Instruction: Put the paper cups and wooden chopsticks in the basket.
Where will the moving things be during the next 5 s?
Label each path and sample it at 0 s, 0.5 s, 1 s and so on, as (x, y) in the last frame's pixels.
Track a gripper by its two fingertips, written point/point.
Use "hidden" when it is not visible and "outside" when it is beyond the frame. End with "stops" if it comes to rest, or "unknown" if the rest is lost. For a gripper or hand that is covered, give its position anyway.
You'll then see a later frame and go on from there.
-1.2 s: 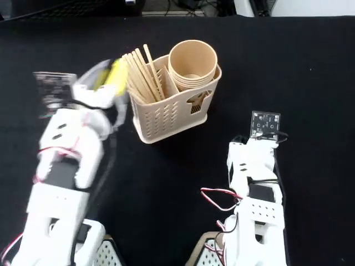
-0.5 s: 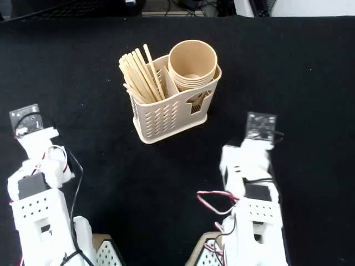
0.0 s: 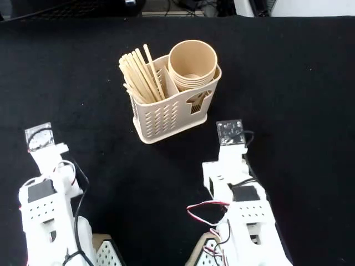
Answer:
left gripper: (56, 167)/(62, 165) (61, 176)/(67, 174) (66, 181)/(72, 179) (68, 181)/(73, 179) stops
right gripper: (226, 167)/(232, 166) (226, 168)/(232, 167) (228, 173)/(234, 173) (229, 181)/(235, 180) stops

